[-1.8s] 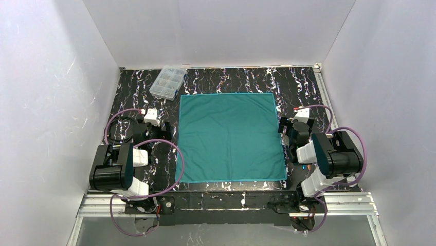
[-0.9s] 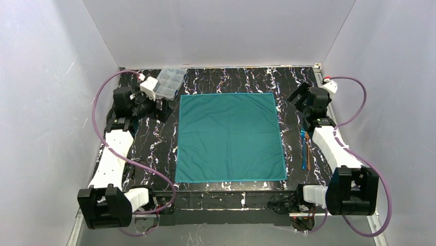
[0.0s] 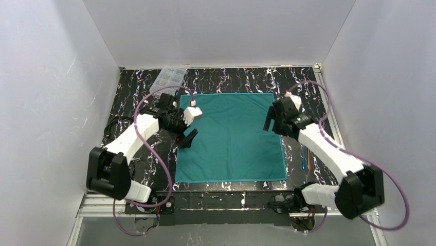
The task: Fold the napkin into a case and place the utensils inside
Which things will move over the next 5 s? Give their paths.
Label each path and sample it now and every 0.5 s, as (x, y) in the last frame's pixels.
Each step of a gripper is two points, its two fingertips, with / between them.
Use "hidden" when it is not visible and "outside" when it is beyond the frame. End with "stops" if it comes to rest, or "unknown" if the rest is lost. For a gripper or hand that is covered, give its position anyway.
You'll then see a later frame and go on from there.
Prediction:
robot's left gripper: (182, 134)/(191, 147) (182, 115)/(193, 123) (181, 113)/(191, 119) (181, 112)/(189, 116) (178, 119)/(189, 125) (176, 160)/(181, 172) (178, 171)/(179, 183) (177, 169)/(177, 180) (177, 171)/(178, 177) (179, 172)/(179, 172) (181, 171)/(181, 171)
robot's right gripper: (268, 127)/(288, 133) (260, 110)/(267, 112) (257, 109)/(262, 110) (254, 102)/(259, 103) (252, 98)/(266, 103) (271, 138)/(287, 145) (274, 158)/(288, 165) (274, 165)/(288, 172) (277, 171)/(287, 177) (277, 165)/(292, 175) (278, 167)/(292, 176)

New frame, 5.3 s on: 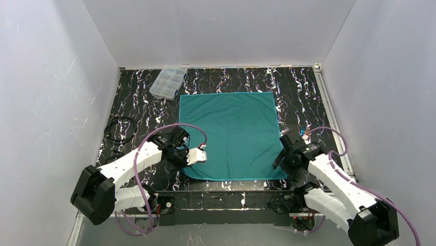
teal cloth napkin: (230, 137) (230, 136) (229, 135) (229, 136) (227, 136) (227, 133) (227, 129) (227, 125) (227, 123) stops
robot's left gripper: (179, 171)/(179, 171) (175, 169)/(175, 169) (177, 166)/(177, 166) (178, 170)/(178, 170) (175, 170)/(175, 170) (178, 142)/(178, 142) (179, 129)/(179, 129) (176, 123)/(176, 123) (176, 119)/(176, 119) (175, 114)/(175, 114) (176, 114)/(176, 114)
robot's right gripper: (276, 168)/(289, 178) (271, 172)/(285, 182) (278, 173)/(279, 174) (281, 165)/(281, 165) (280, 157)/(280, 157) (270, 134)/(270, 134) (270, 118)/(270, 118) (272, 116)/(272, 116) (268, 108)/(268, 108) (268, 108)/(268, 108) (268, 102)/(269, 102)

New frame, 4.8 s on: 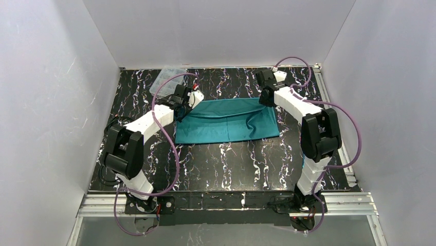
robot's left gripper: (176, 114)/(176, 114) (172, 108)/(180, 115) (178, 115)/(186, 125) (184, 133)/(189, 139) (182, 127)/(187, 133) (180, 118)/(184, 124) (184, 111)/(189, 118) (199, 126)/(203, 134) (197, 125)/(202, 133) (188, 121)/(193, 128) (185, 114)/(189, 121)
robot's right gripper: (268, 104)/(268, 104) (263, 103)/(270, 105) (264, 98)/(271, 100) (262, 111)/(262, 111) (264, 107)/(264, 107) (265, 102)/(265, 102) (267, 101)/(267, 101) (269, 101)/(269, 101) (269, 101)/(270, 101) (263, 100)/(264, 100) (249, 122)/(250, 122)

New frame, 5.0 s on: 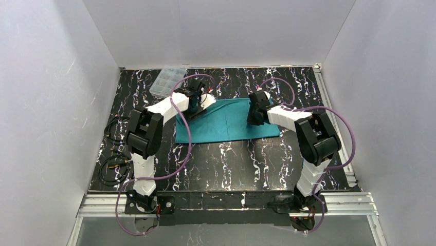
robot's left gripper: (185, 113)/(189, 120) (185, 117)/(189, 124) (182, 114)/(185, 121) (180, 109)/(184, 116) (188, 120)/(191, 128) (185, 116)/(188, 124) (181, 113)/(184, 120) (179, 107)/(182, 113) (200, 111)/(204, 116) (209, 112)/(213, 117) (211, 106)/(215, 112)

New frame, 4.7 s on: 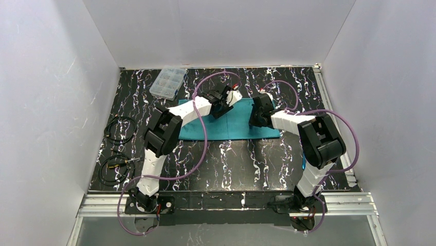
robot's left gripper: (212, 107)/(216, 113) (210, 104)/(214, 110) (206, 102)/(209, 108) (202, 98)/(205, 104) (198, 97)/(200, 102) (202, 107)/(206, 113) (194, 100)/(197, 106) (191, 100)/(194, 107) (192, 102)/(199, 111) (186, 140)/(190, 144) (208, 138)/(212, 140)
robot's right gripper: (250, 123)/(251, 123) (250, 123)/(251, 123) (250, 123)/(251, 123) (251, 123)/(251, 123) (251, 123)/(252, 123) (251, 123)/(251, 123) (251, 123)/(252, 123) (251, 123)/(252, 123) (247, 120)/(252, 122) (246, 119)/(249, 120) (238, 137)/(240, 137)

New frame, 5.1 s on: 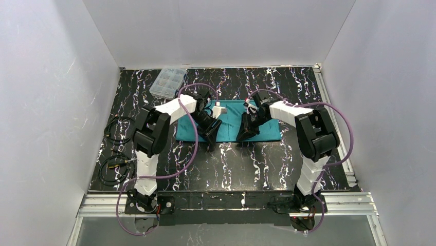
robot's left gripper: (211, 144)/(215, 145) (212, 145)/(215, 146) (210, 142)/(213, 143) (201, 140)/(204, 141) (190, 143)/(193, 144) (187, 143)/(190, 144) (187, 143)/(190, 144) (187, 141)/(189, 142) (187, 138)/(190, 140) (184, 137)/(187, 139) (183, 136)/(186, 138)
robot's right gripper: (237, 139)/(238, 140) (237, 142)/(238, 143) (237, 143)/(238, 143) (237, 143)/(238, 143) (237, 143)/(238, 143) (244, 141)/(245, 142) (262, 144)/(263, 145) (277, 139)/(278, 140) (274, 136)/(274, 136) (275, 145)/(275, 145) (272, 139)/(272, 139)

